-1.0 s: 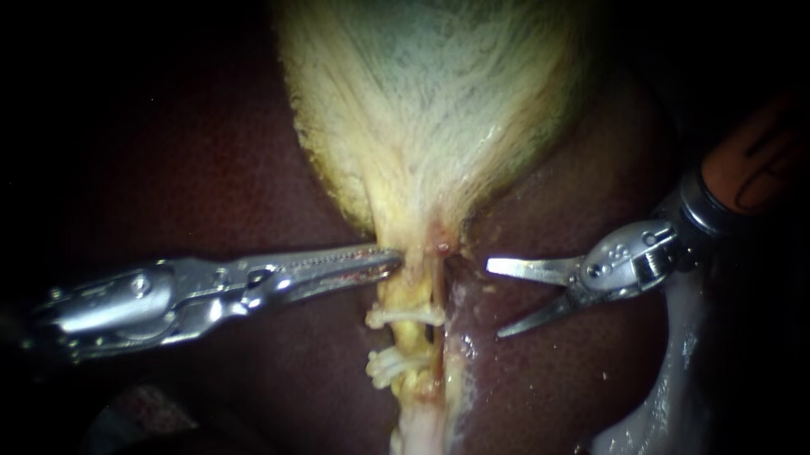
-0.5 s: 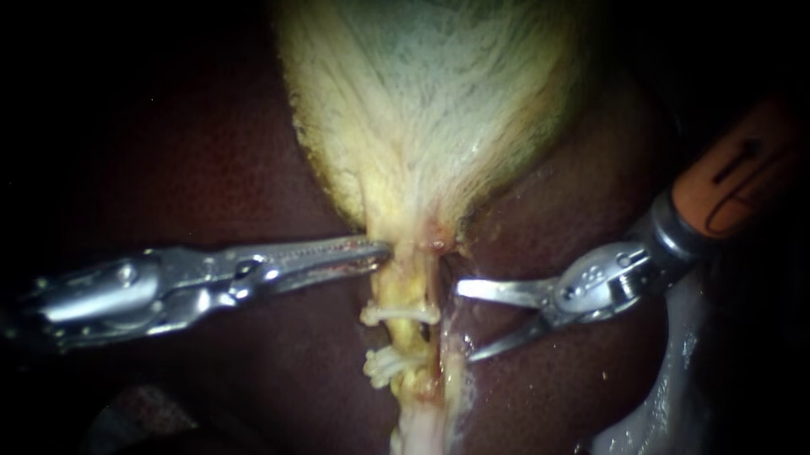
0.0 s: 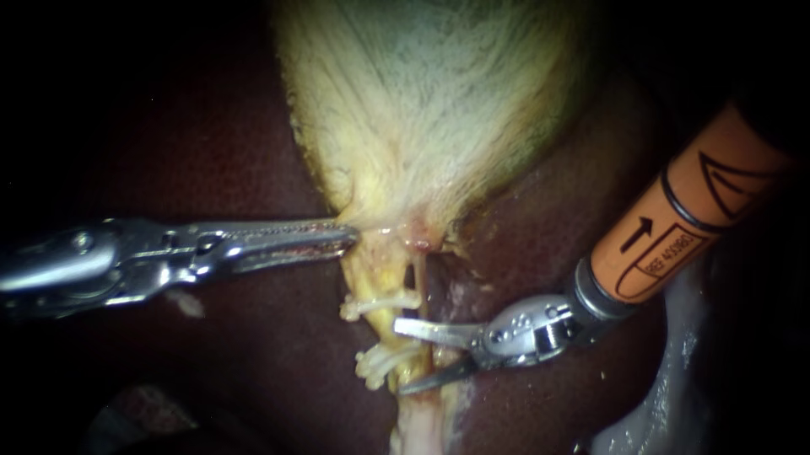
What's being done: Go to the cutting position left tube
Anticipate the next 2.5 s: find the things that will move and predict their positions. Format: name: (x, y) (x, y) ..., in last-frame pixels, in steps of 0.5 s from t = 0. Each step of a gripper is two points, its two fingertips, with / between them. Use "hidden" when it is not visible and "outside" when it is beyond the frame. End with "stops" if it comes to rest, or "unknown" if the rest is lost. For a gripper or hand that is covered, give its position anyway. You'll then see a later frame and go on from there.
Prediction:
left gripper: (358, 231)/(353, 241) (359, 248)/(354, 258) (363, 256)/(358, 266) (365, 256)/(360, 267) (364, 250)/(359, 261) (363, 249)/(358, 260)
right gripper: (395, 326)/(400, 392) (402, 308)/(408, 372) (361, 327)/(370, 387) (332, 334)/(343, 392) (330, 330)/(337, 380) (333, 336)/(337, 372)

